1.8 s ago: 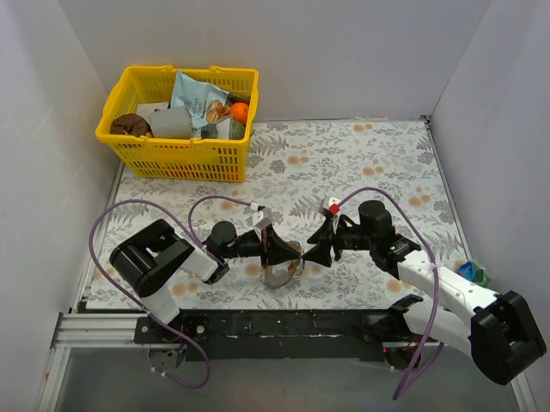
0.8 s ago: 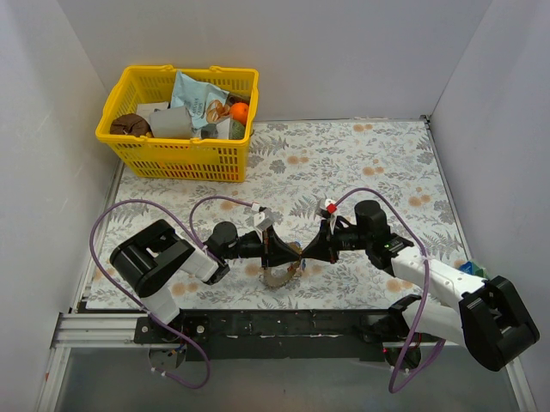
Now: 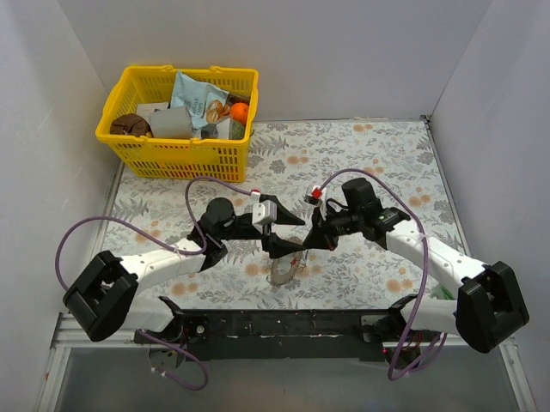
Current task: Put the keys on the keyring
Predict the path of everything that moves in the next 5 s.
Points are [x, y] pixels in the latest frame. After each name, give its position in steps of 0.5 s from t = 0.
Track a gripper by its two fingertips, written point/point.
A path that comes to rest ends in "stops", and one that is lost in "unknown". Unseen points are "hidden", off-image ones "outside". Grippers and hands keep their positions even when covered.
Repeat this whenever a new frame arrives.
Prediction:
robot's left gripper: [305, 224]/[306, 247] [300, 240]/[301, 256] [303, 244]/[303, 256] [302, 251]/[301, 259] [296, 255]/[296, 265] [300, 252]/[300, 259] [302, 253]/[302, 259] [303, 257]/[303, 259] [301, 256]/[301, 258] [296, 262]/[296, 263] [297, 256]/[298, 258]
robot's right gripper: [301, 246]/[301, 246] [304, 256]/[304, 256] [303, 259]/[303, 259] [303, 259]/[303, 259] [302, 258]/[302, 258] [302, 258]/[302, 258] [302, 257]/[302, 257] [302, 257]/[302, 257] [297, 256]/[301, 240] [306, 246]/[312, 231] [306, 252]/[308, 238]

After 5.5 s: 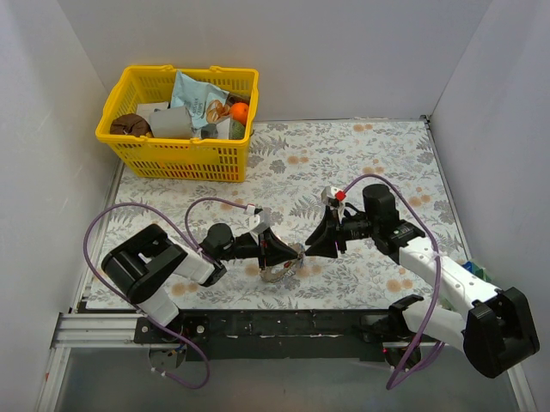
blue-headed key: [302, 256] [302, 258] [302, 260] [302, 261] [301, 263] [300, 267] stops
robot's right gripper: [304, 252]/[304, 243] [304, 257]/[304, 253] [302, 258]/[302, 257] [302, 257]/[302, 257] [304, 260]/[304, 260] [306, 262]/[307, 250] [306, 261]/[306, 250] [305, 263]/[305, 259] [304, 261]/[304, 261] stops

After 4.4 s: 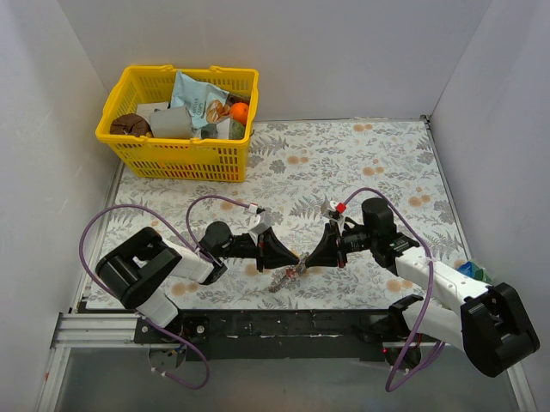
large metal keyring disc: [289, 272] [289, 272] [289, 272] [289, 272] [289, 272] [290, 272] [290, 272] [290, 272] [291, 278] [293, 285] [294, 284]

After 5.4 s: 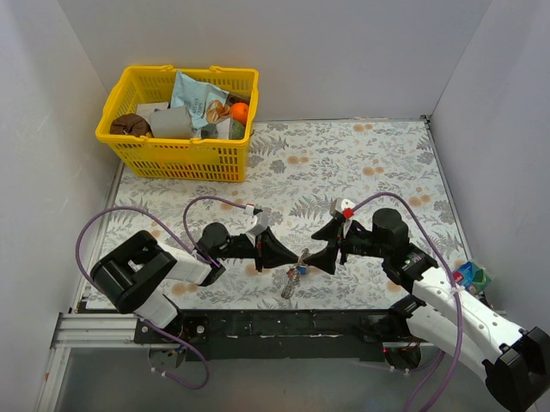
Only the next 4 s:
large metal keyring disc: [294, 275] [296, 275] [301, 269] [307, 264] [311, 261] [315, 264] stops
blue-headed key: [302, 269] [302, 267] [304, 259] [307, 251] [308, 248] [308, 255] stops
robot's left gripper: [298, 258]/[298, 259] [298, 256]/[298, 257] [287, 245]/[287, 247] [293, 236]/[294, 237] [301, 235]/[302, 238] [294, 206]/[308, 228] [264, 195]/[291, 199] [246, 202]/[276, 203] [235, 212]/[264, 212]
robot's right gripper: [303, 259]/[310, 237] [304, 256]/[313, 233] [304, 256]/[313, 233] [304, 255]/[314, 233] [305, 254]/[315, 232] [305, 253]/[316, 231] [307, 241]/[323, 222] [319, 222]/[344, 211] [333, 220]/[360, 214]

